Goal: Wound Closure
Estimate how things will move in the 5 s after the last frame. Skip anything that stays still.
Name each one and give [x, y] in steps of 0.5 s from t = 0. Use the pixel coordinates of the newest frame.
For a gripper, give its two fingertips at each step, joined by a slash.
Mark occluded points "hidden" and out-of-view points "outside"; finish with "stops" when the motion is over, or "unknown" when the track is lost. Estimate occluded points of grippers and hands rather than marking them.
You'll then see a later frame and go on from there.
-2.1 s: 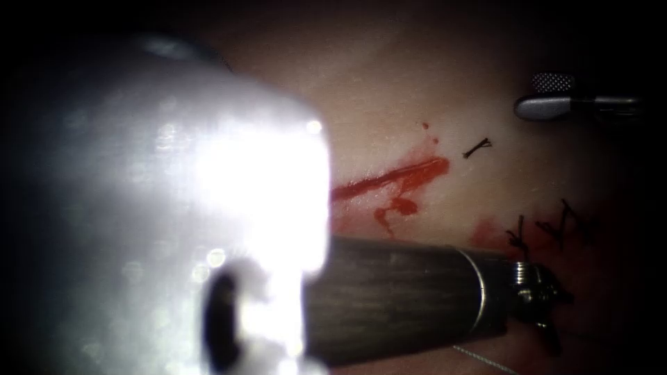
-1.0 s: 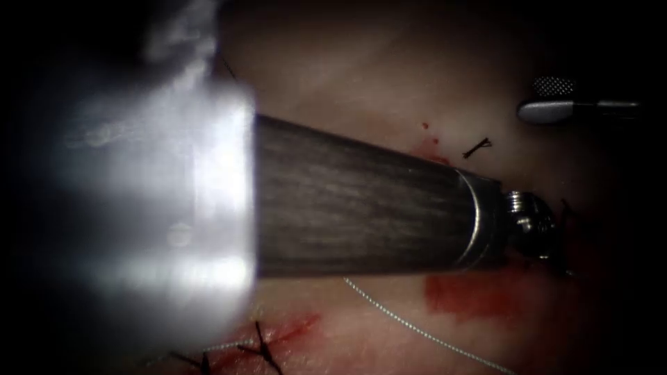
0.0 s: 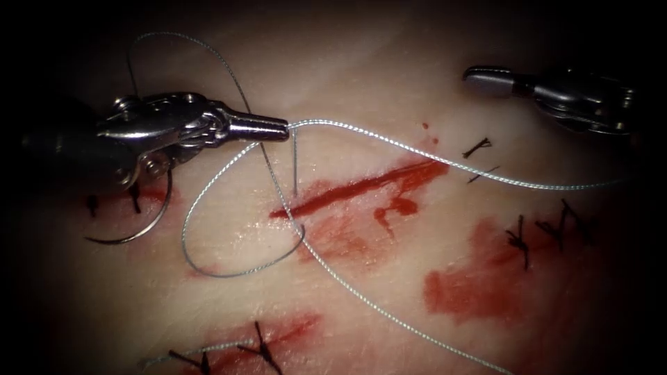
light blue suture thread: [304, 165] [289, 147] [270, 134] [282, 130] [292, 130] [293, 128] [311, 121] [316, 127] [321, 131] [333, 125] [331, 117]
left gripper: [289, 125]/[288, 135] [281, 109]/[281, 118] [276, 76]/[276, 83] [306, 64]/[307, 71] [328, 50]/[329, 56] [338, 39]/[339, 46] [343, 57]/[344, 65] [325, 83]/[327, 91] [308, 103]/[310, 112] [291, 104]/[292, 112] [272, 102]/[273, 111]
right gripper: [464, 76]/[466, 72] [440, 53]/[442, 47] [375, 124]/[376, 118] [315, 191]/[316, 186] [268, 218]/[268, 211] [232, 231]/[231, 224] [217, 237]/[215, 229] [223, 191]/[224, 184] [235, 145]/[238, 139] [274, 103]/[279, 97] [295, 87]/[301, 81]

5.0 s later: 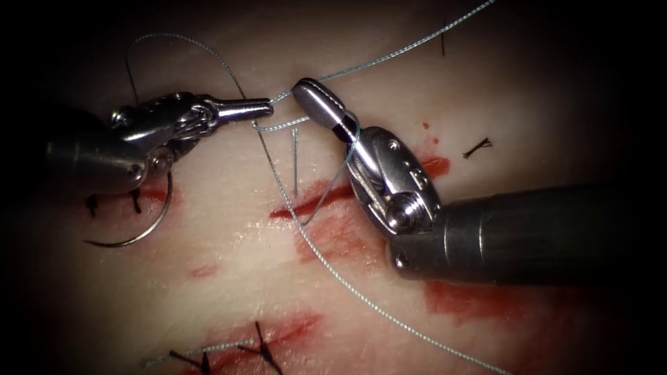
light blue suture thread: [331, 117] [336, 109] [355, 133] [358, 145] [340, 141] [336, 142] [341, 146] [347, 150] [354, 154] [361, 158] [360, 154]
left gripper: [272, 102]/[273, 111] [269, 104]/[270, 114] [299, 141]/[298, 151] [318, 150]/[316, 160] [318, 133]/[318, 143] [312, 139]/[312, 148] [302, 145]/[303, 154] [292, 152]/[293, 160] [295, 162]/[296, 170] [306, 175]/[306, 182] [330, 158]/[331, 167]
right gripper: [295, 87]/[301, 81] [326, 78]/[333, 72] [314, 95]/[321, 89] [293, 133]/[297, 126] [261, 187]/[262, 180] [247, 204]/[248, 197] [252, 201]/[254, 193] [257, 197]/[260, 190] [266, 183]/[270, 176] [278, 162]/[281, 155] [265, 185]/[267, 178]

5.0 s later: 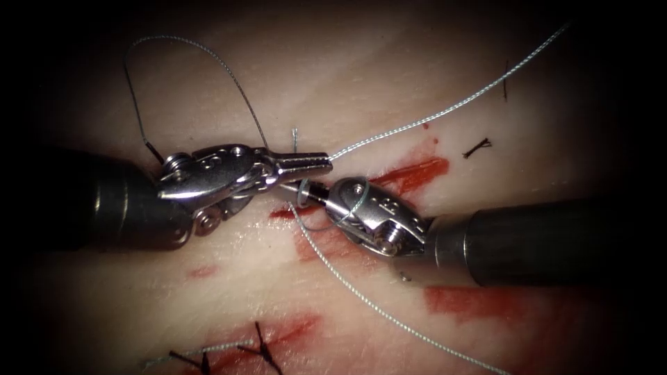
light blue suture thread: [360, 154] [349, 146] [339, 144] [341, 150] [343, 157] [341, 153] [337, 147] [333, 141] [328, 141] [328, 141] [341, 155]
left gripper: [330, 158]/[331, 167] [319, 143]/[321, 152] [314, 147]/[316, 156] [302, 161]/[304, 170] [290, 174]/[292, 183] [283, 170]/[286, 179] [278, 162]/[280, 170] [272, 153]/[275, 161] [279, 162]/[281, 171] [281, 161]/[284, 169] [296, 181]/[297, 189]
right gripper: [265, 185]/[267, 178] [249, 207]/[251, 200] [233, 239]/[233, 231] [234, 212]/[235, 205] [234, 186]/[237, 178] [250, 173]/[254, 165] [269, 162]/[275, 156] [288, 151]/[296, 147] [291, 150]/[299, 146] [294, 154]/[302, 150] [291, 160]/[299, 156]

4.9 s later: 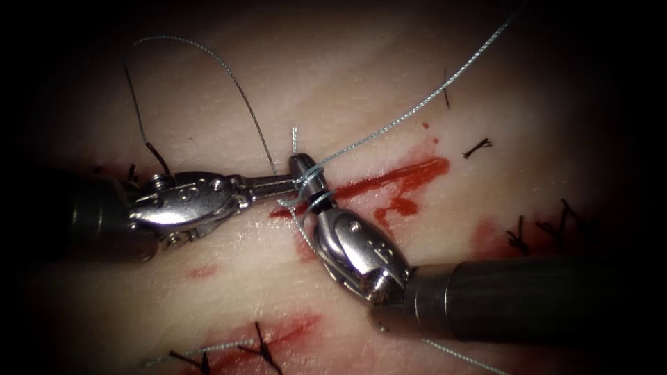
light blue suture thread: [339, 153] [350, 164] [354, 169] [353, 168] [338, 155] [320, 144] [325, 157] [306, 151] [288, 144] [278, 138] [281, 133]
left gripper: [296, 179]/[297, 187] [297, 190]/[297, 197] [298, 194]/[298, 202] [299, 194]/[299, 201] [301, 193]/[301, 201] [302, 193]/[302, 201] [296, 179]/[296, 188] [280, 129]/[281, 137] [265, 78]/[266, 86] [257, 37]/[259, 44] [261, 11]/[263, 15]
right gripper: [292, 159]/[300, 155] [286, 165]/[293, 160] [282, 170]/[300, 161] [282, 170]/[306, 159] [279, 162]/[303, 151] [274, 154]/[295, 145] [278, 160]/[284, 154] [298, 185]/[303, 178] [318, 210]/[321, 203] [326, 234]/[329, 227] [316, 257]/[319, 248]

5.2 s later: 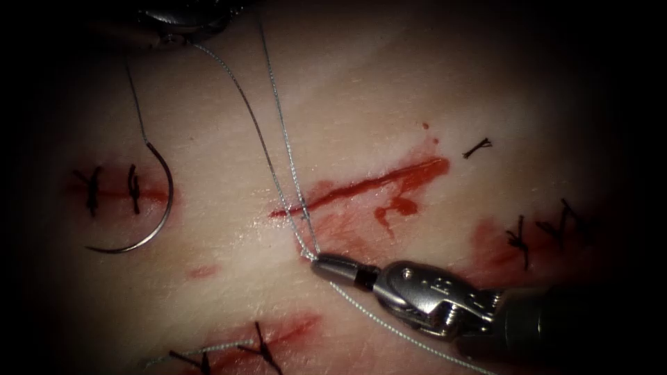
light blue suture thread: [282, 130] [281, 129] [278, 127] [267, 148] [272, 154] [288, 151] [294, 151] [312, 141] [298, 132] [299, 142] [309, 148]
left gripper: [263, 0]/[265, 3] [259, 0]/[261, 1] [256, 0]/[258, 0] [271, 5]/[273, 10] [293, 5]/[297, 9] [322, 0]/[326, 0] [352, 3]/[355, 12] [339, 73]/[344, 84] [274, 89]/[279, 99] [276, 114]/[280, 124] [294, 136]/[298, 145]
right gripper: [313, 266]/[316, 257] [316, 266]/[320, 258] [320, 262]/[323, 255] [324, 290]/[333, 254] [319, 263]/[328, 230] [310, 200]/[313, 193] [252, 152]/[256, 145] [267, 100]/[273, 95] [269, 77]/[276, 71] [275, 121]/[280, 115] [260, 148]/[262, 140]

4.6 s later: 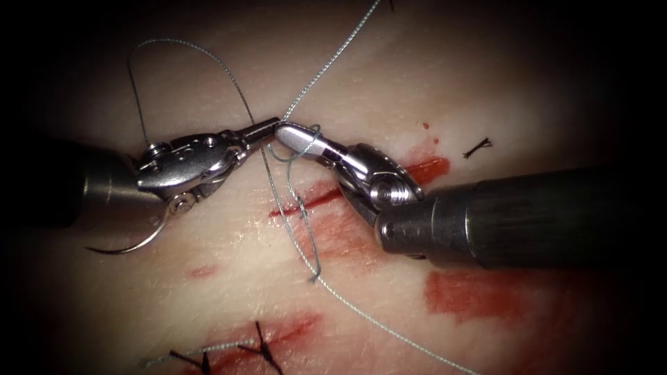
light blue suture thread: [300, 145] [312, 149] [305, 164] [306, 161] [310, 154] [310, 158] [314, 166] [319, 168] [323, 170] stops
left gripper: [279, 120]/[283, 129] [298, 140]/[301, 149] [293, 182]/[296, 191] [295, 174]/[298, 183] [299, 153]/[301, 162] [304, 145]/[306, 155] [315, 148]/[317, 157] [326, 145]/[328, 154] [331, 141]/[333, 150] stops
right gripper: [276, 133]/[280, 127] [256, 151]/[257, 144] [254, 182]/[253, 175] [253, 156]/[254, 149] [252, 116]/[256, 108] [251, 169]/[253, 162] [264, 218]/[263, 212] [289, 233]/[285, 227] [308, 249]/[303, 244] [313, 253]/[308, 247] [306, 259]/[301, 253]

